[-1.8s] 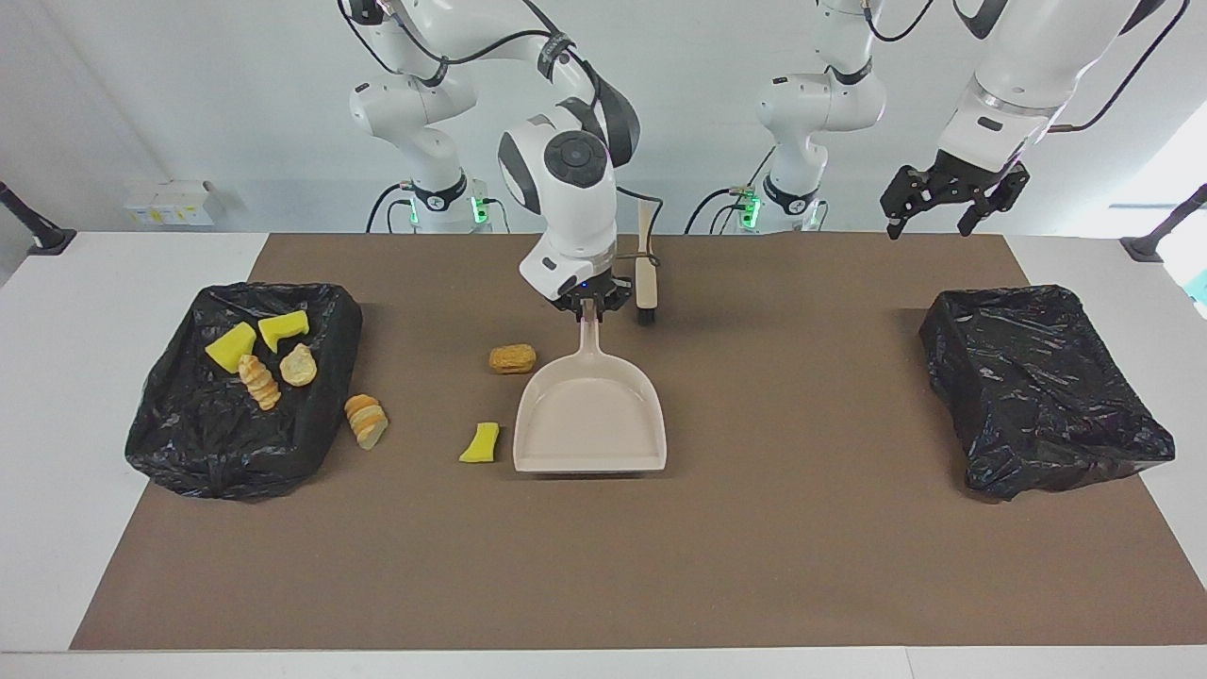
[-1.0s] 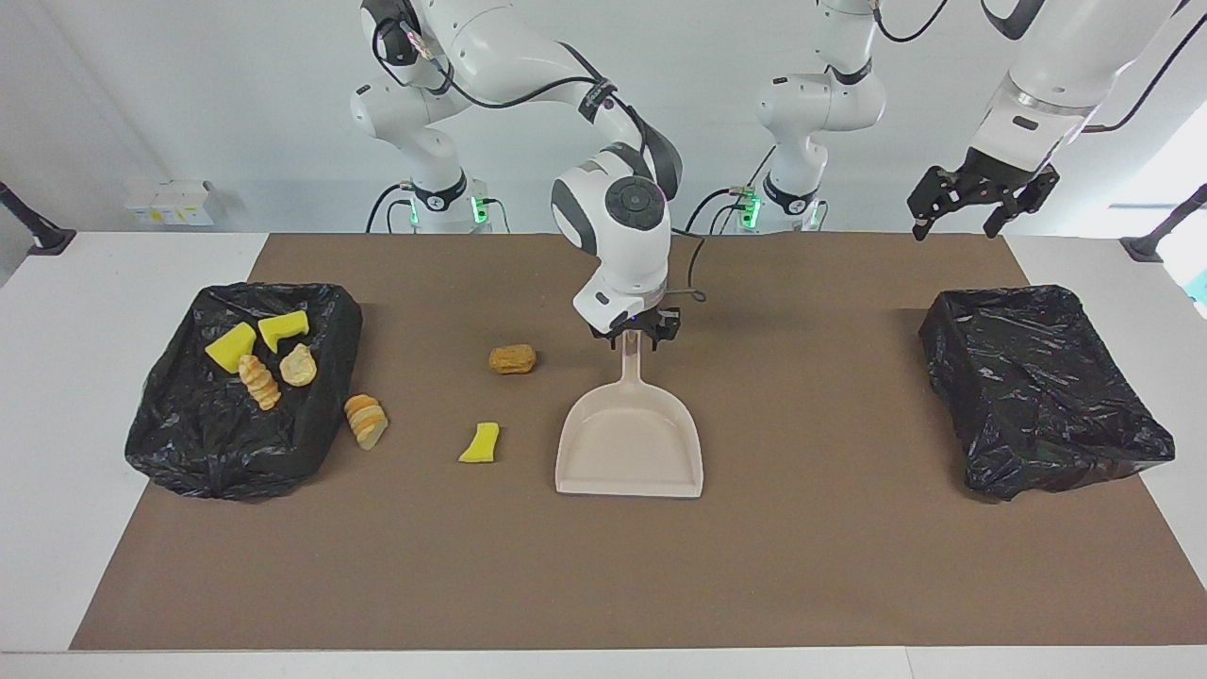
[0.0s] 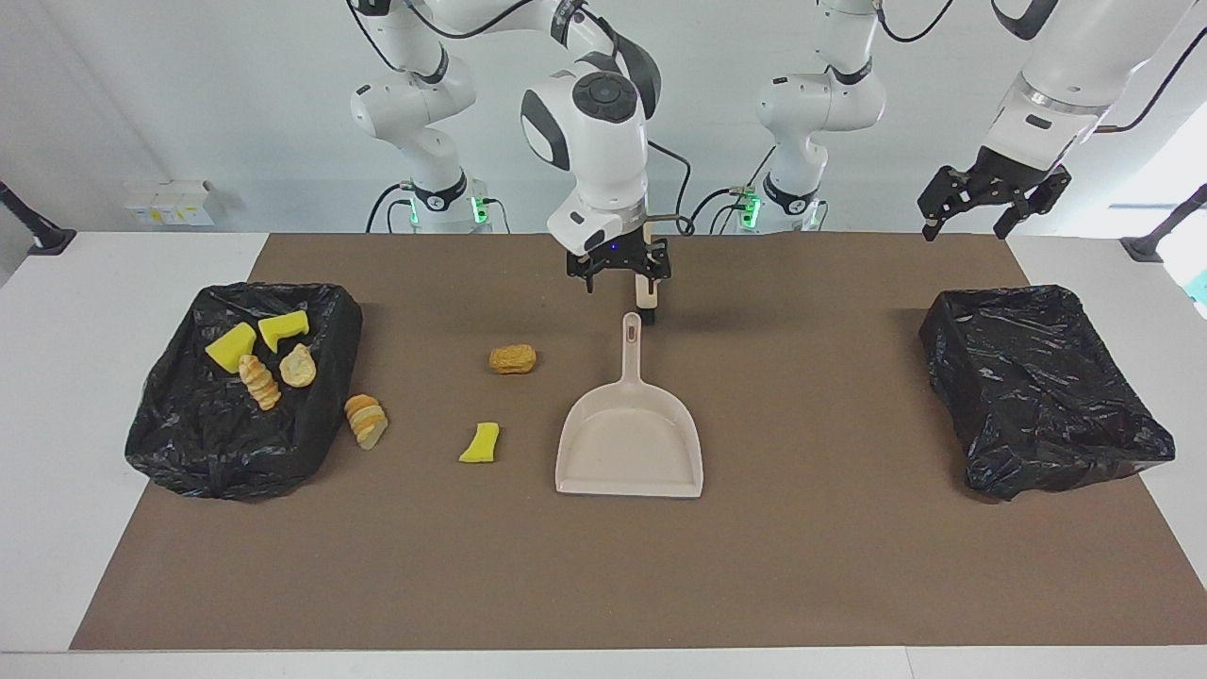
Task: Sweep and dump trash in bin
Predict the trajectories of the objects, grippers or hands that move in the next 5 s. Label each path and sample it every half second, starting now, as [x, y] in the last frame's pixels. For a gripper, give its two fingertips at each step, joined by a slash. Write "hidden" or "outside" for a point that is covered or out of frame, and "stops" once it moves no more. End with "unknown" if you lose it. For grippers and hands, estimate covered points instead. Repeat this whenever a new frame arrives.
beige dustpan: [630, 430] [630, 430] [630, 430] [630, 430] [630, 430] [630, 430] [630, 430] [631, 432] [655, 442] [682, 455] [688, 417]
beige hand brush: [645, 270] [645, 270] [645, 270] [645, 270] [645, 270] hidden hidden [581, 283] [518, 310] [443, 342] [360, 386]
robot's left gripper: [932, 236]/[998, 233] [932, 236]/[999, 233] [902, 237]/[969, 237] [788, 288]/[850, 291] [668, 342]/[722, 346] [625, 348]/[676, 353] [612, 352]/[662, 355] [625, 358]/[649, 359] [646, 367]/[662, 371] [732, 385]/[747, 396] [761, 363]/[772, 377]
robot's right gripper: [592, 290]/[648, 292] [609, 245]/[660, 245] [618, 220]/[664, 224] [622, 221]/[664, 225] [629, 219]/[655, 222] [634, 222]/[652, 223] [632, 228]/[644, 230] [596, 229]/[608, 231] [535, 244]/[549, 247] [462, 278]/[476, 282] [364, 323]/[379, 326]

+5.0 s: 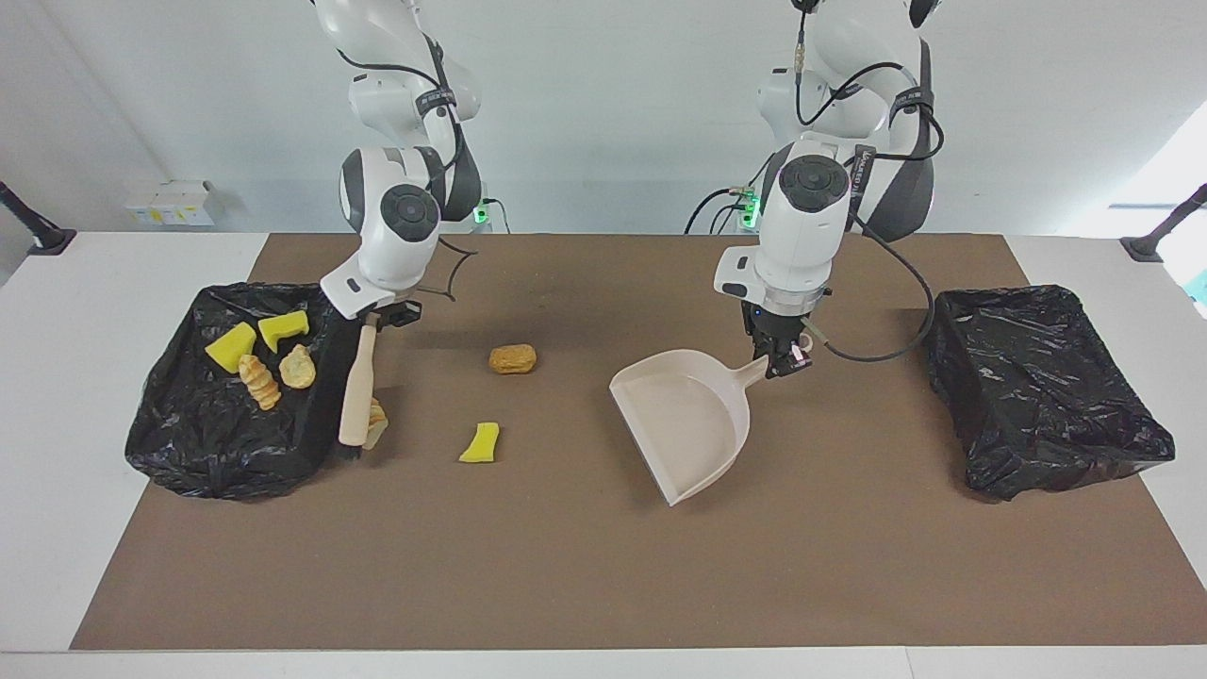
beige dustpan: [688, 417] [681, 381] stops
beige hand brush: [358, 387] [377, 405] [533, 375] [583, 360] [637, 342] [606, 333] [504, 341] [469, 342] [523, 355] [587, 356] [622, 341]
small golden-brown bread roll: [511, 358] [511, 358] [522, 351] [522, 353] [522, 353] [522, 353] [522, 353] [524, 353] [553, 355] [614, 360] [660, 358]
striped bread piece: [368, 421] [390, 415] [549, 387] [600, 374] [620, 355] [624, 351] [623, 351] [624, 351] [625, 351] [643, 351] [689, 351]
yellow and green sponge piece: [481, 443] [481, 443] [560, 421] [609, 409] [637, 406] [641, 395] [641, 391] [641, 392] [641, 392] [647, 393] [666, 396]
robot's left gripper: [761, 362]/[772, 376] [752, 333]/[760, 347] [747, 332]/[754, 346] [738, 341]/[745, 355] [739, 344]/[746, 357] [739, 344]/[746, 358] [739, 346]/[746, 359] stops
robot's right gripper: [363, 324]/[378, 327] [378, 342]/[393, 344] [515, 319]/[529, 318] [568, 305]/[582, 303] [627, 287]/[640, 283] [597, 273]/[610, 269] [506, 276]/[520, 276] [486, 282]/[498, 285] [530, 302]/[542, 303] [596, 298]/[609, 298] [637, 284]/[650, 282]

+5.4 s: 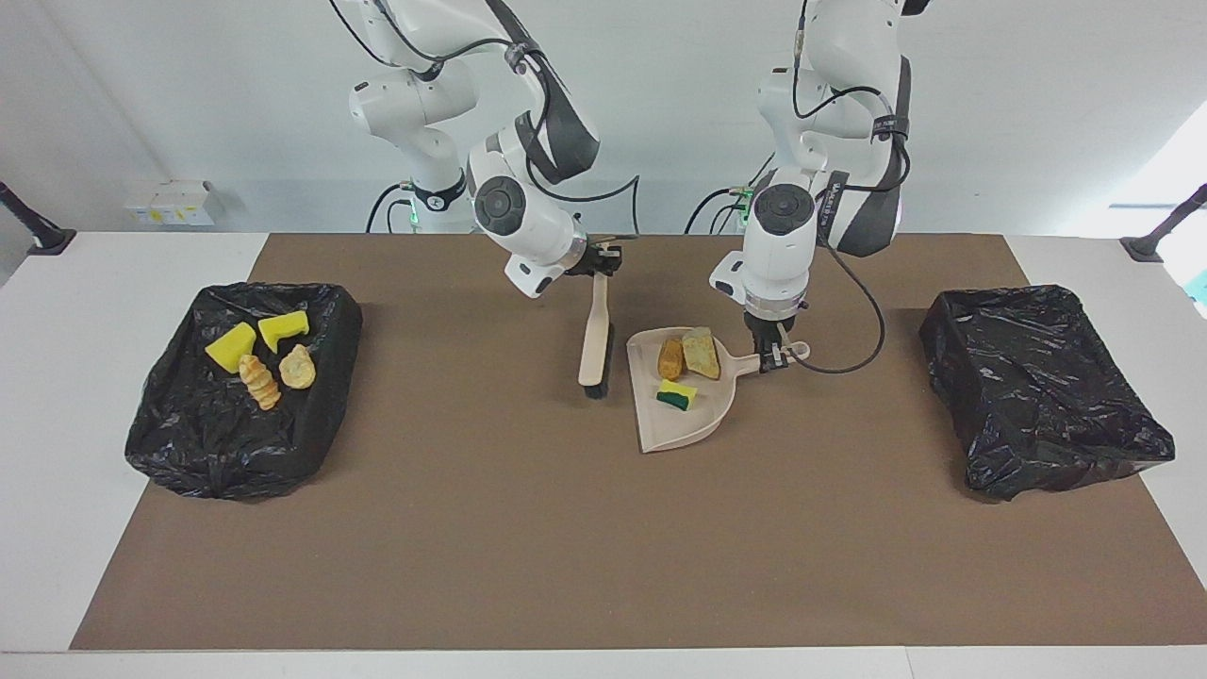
beige dustpan: [688, 383] [720, 390] [807, 392] [907, 372] [1010, 351] [1076, 347] [1123, 354] [1147, 334] [1169, 330] [1175, 317] [1158, 311]
beige hand brush: [596, 336] [588, 319] [635, 276] [651, 274] stops
small golden-brown bread roll: [671, 356] [700, 364] [786, 364] [878, 341] [974, 325] [1031, 323] [1007, 354] [1003, 366] stops
striped bread piece: [700, 353] [732, 360] [820, 360] [914, 338] [1012, 315] [1074, 309] [1067, 322] [1013, 324] [1000, 323] stops
yellow and green sponge piece: [675, 394] [705, 402] [796, 404] [895, 385] [1003, 362] [1067, 358] [1102, 367] [1129, 349] [1154, 347] [1074, 379] [1060, 381]
robot's left gripper: [760, 357]/[765, 371] [795, 366]/[800, 380] [890, 370]/[896, 385] [1004, 345]/[1014, 361] [1107, 314]/[1120, 329] [1184, 299]/[1198, 314] outside outside outside outside outside
robot's right gripper: [599, 274]/[612, 273] [584, 258]/[598, 257] [624, 220]/[637, 219] [639, 227]/[651, 226] [627, 231]/[658, 228] [603, 232]/[651, 229] [525, 239]/[579, 230] [381, 272]/[442, 259] [295, 278]/[361, 274] [262, 263]/[329, 267] [272, 259]/[340, 262]

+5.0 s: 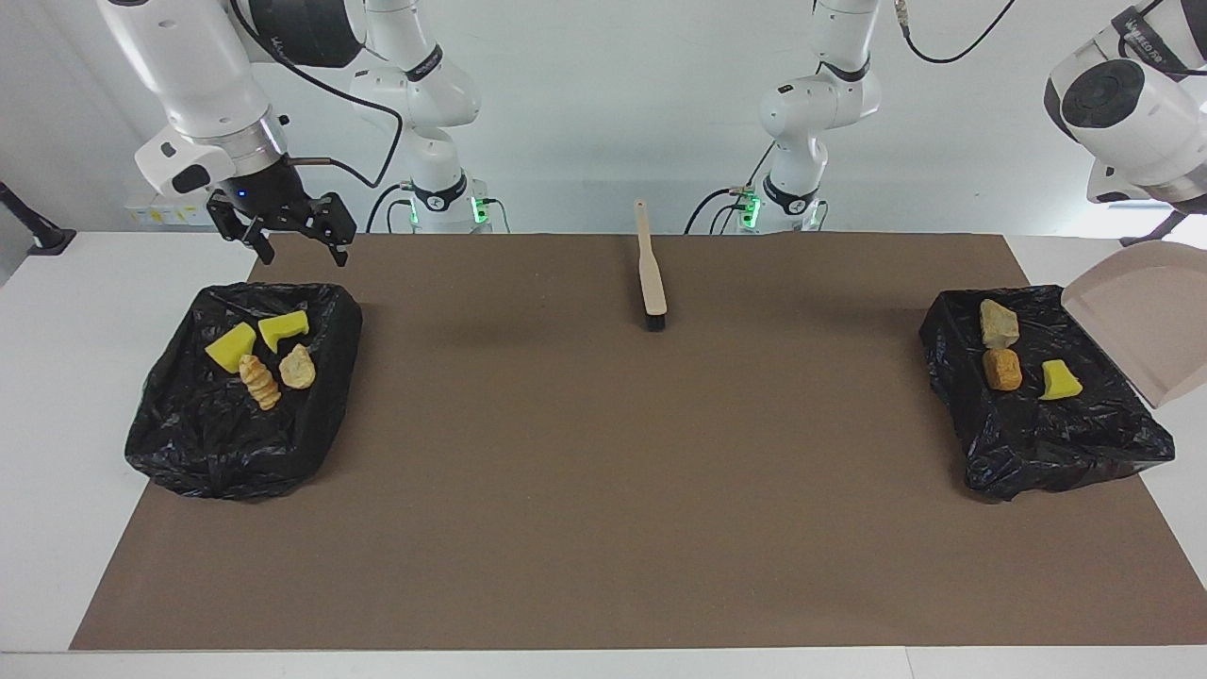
beige dustpan: [1158, 311] [1100, 339] [994, 372] [874, 398] [759, 416] [701, 435] [671, 453] [665, 464] stops
robot's left gripper: outside [1205, 253]/outside [1097, 298]/[1117, 309] [919, 314]/[938, 324] [778, 329]/[797, 335] [695, 359]/[713, 361] [669, 377]/[686, 378] [655, 384]/[672, 385] [656, 386]/[685, 388] [709, 392]/[764, 391] [835, 330]/[896, 334]

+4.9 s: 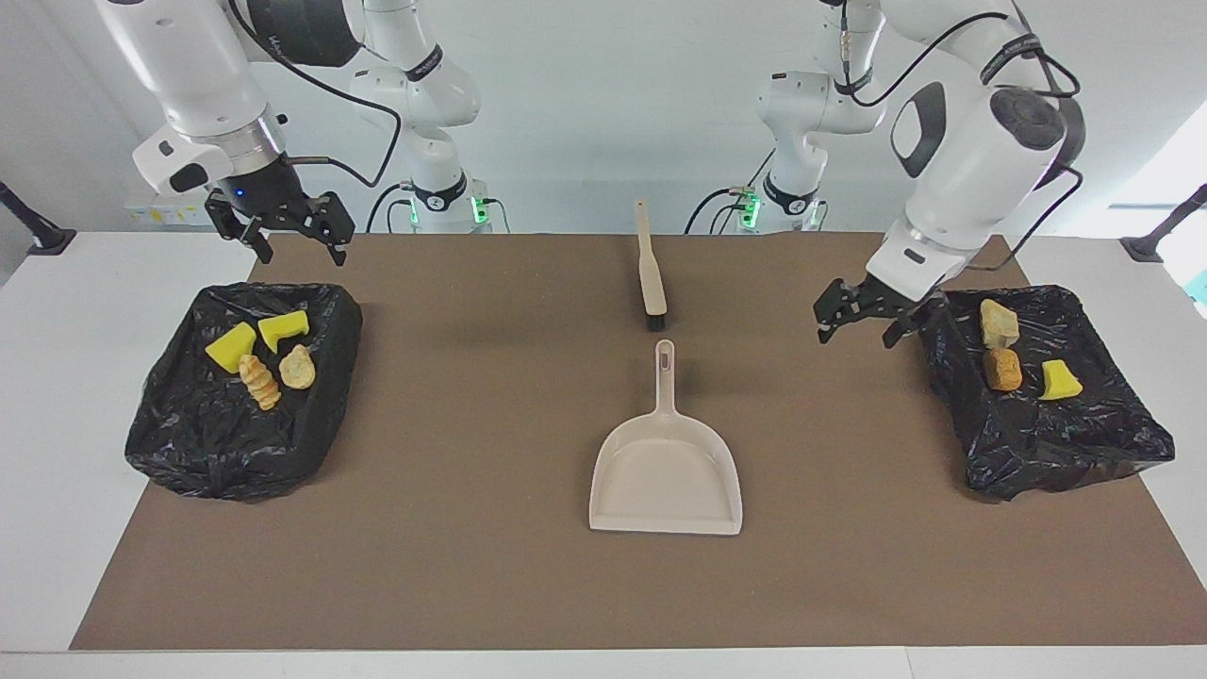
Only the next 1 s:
robot's left gripper: [821, 342]/[881, 346] [897, 254]/[962, 256] [916, 225]/[985, 225]

